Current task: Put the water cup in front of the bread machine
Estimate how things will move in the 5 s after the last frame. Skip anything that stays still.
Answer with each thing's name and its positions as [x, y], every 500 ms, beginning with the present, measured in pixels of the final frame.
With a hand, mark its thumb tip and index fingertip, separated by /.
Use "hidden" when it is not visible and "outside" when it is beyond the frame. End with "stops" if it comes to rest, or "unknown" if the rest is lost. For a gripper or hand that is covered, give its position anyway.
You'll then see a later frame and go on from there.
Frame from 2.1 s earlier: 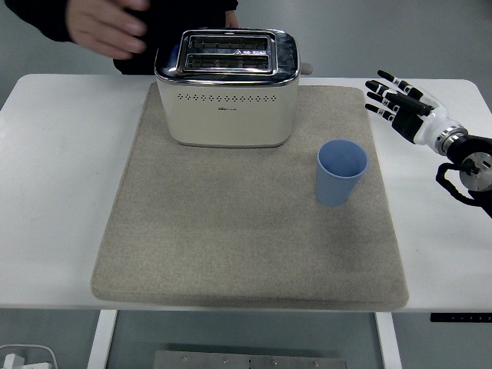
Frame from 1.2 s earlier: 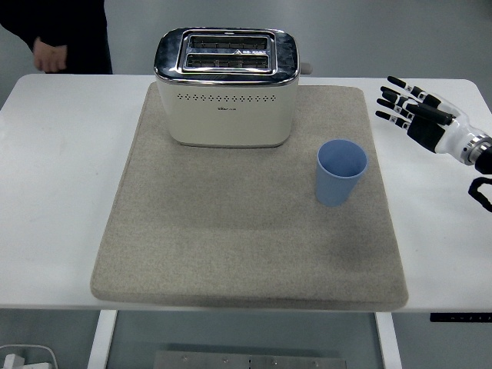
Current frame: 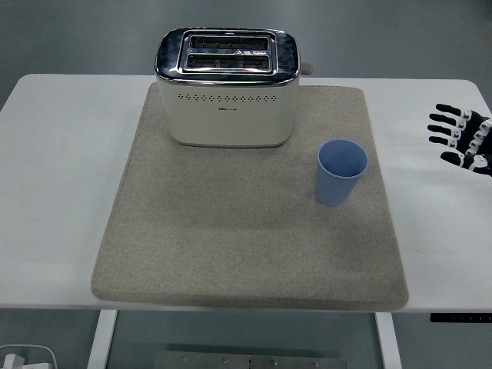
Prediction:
blue plastic cup: [340, 172] [340, 172] [340, 172] [340, 172] [339, 172] [337, 173] [334, 171] [331, 172] [325, 172] [322, 171] [307, 163]
black and white robot hand: [441, 155]/[437, 107] [408, 180]/[409, 126] [384, 194]/[388, 139] [366, 197]/[371, 143] [354, 197]/[359, 142] [348, 197]/[352, 143] [334, 193]/[338, 138] [326, 194]/[332, 141] [315, 194]/[320, 141] [312, 190]/[320, 143] [295, 180]/[307, 134]

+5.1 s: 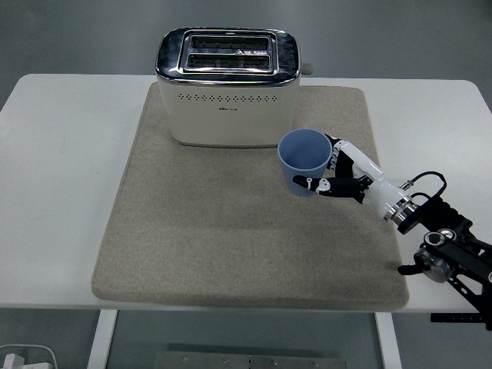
blue plastic cup: [304, 161] [264, 155] [225, 160] [201, 163] [204, 166] [208, 167] [211, 171] [213, 170] stops
black and white robot hand: [293, 179]/[304, 133] [253, 174]/[264, 124] [215, 180]/[225, 128] [191, 183]/[201, 131] [194, 185]/[204, 135] [197, 188]/[206, 136] [197, 186]/[201, 132] [208, 188]/[211, 134] [224, 187]/[227, 135] [260, 178]/[263, 129] [303, 145]/[311, 107]

